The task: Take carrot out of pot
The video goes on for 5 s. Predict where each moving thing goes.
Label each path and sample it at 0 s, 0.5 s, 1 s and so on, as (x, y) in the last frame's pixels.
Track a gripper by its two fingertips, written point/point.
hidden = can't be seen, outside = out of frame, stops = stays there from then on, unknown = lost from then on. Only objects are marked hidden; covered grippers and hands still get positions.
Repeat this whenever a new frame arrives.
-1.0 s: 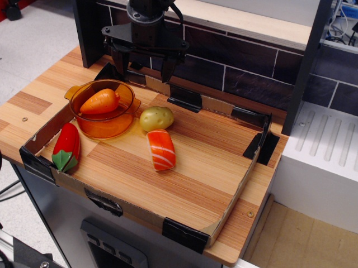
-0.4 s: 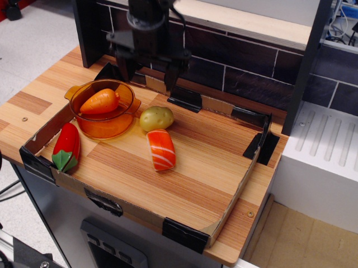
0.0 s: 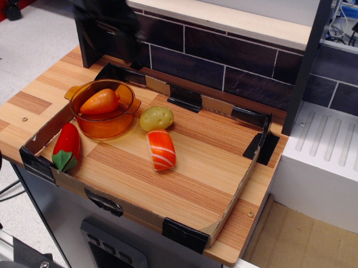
orange toy carrot: (102, 102) (102, 102) (102, 102) (103, 103) (104, 104) (105, 109) (104, 108) (103, 84) (114, 120) (108, 155) (112, 169)
black robot gripper: (96, 55)/(129, 64) (89, 60)/(106, 79) (88, 76)/(102, 98) (95, 86)/(110, 108) (102, 96)/(118, 118) (102, 105)/(115, 127) (103, 107)/(111, 120) (104, 84)/(113, 98) (116, 121)/(125, 135) (108, 159)/(115, 174) (110, 173)/(117, 192)

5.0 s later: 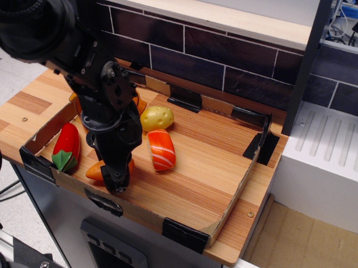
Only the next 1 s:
orange toy carrot: (112, 169) (117, 168) (121, 165)
black robot gripper: (110, 173)/(117, 192) (108, 155)/(119, 176) (106, 119)/(121, 143)

